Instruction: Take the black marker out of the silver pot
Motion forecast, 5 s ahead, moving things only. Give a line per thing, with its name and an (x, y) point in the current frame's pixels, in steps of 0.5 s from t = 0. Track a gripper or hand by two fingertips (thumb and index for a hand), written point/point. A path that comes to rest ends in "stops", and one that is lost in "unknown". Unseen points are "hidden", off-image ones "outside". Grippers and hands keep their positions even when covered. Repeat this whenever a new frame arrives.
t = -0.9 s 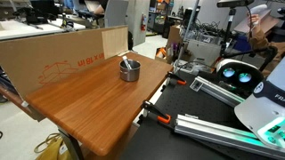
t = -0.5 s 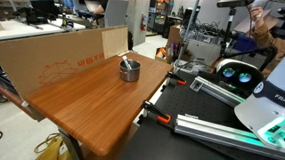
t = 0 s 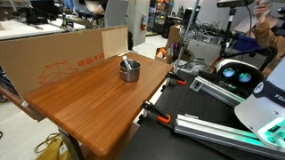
human hand: (263, 1)/(257, 2) (259, 17)/(251, 17) (256, 31)/(248, 31) (250, 41)/(240, 42) (247, 52)/(239, 52) (252, 56)/(244, 57) (253, 60)/(245, 61) (252, 61)/(244, 62) stops
gripper: outside outside (172, 11)/outside (157, 30)/(144, 23) (146, 39)/(129, 35) (143, 48)/(125, 47) (140, 54)/(123, 55) (137, 58)/(120, 60) (134, 60)/(121, 63) (129, 62)/(125, 62) (134, 61)/(122, 63)

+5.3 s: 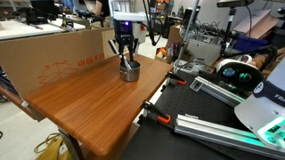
black and white marker: (129, 66) (129, 66) (124, 55) (124, 54) (122, 70) (116, 84) (111, 92) (109, 92) (110, 91) (113, 90) (116, 89)
human hand: (252, 62)/(244, 63) (251, 60)/(243, 61) (248, 49)/(239, 50) (249, 51)/(240, 52) outside outside outside outside outside (255, 41)/(245, 42) (255, 52)/(246, 53)
gripper: (132, 61)/(124, 63) (130, 62)/(126, 62) (125, 50)/(121, 50) (124, 38)/(120, 37) (122, 61)/(118, 61) (115, 75)/(110, 75) (111, 84)/(106, 85) (111, 85)/(101, 87) (112, 79)/(91, 84) (108, 63)/(83, 65) (112, 52)/(87, 51)

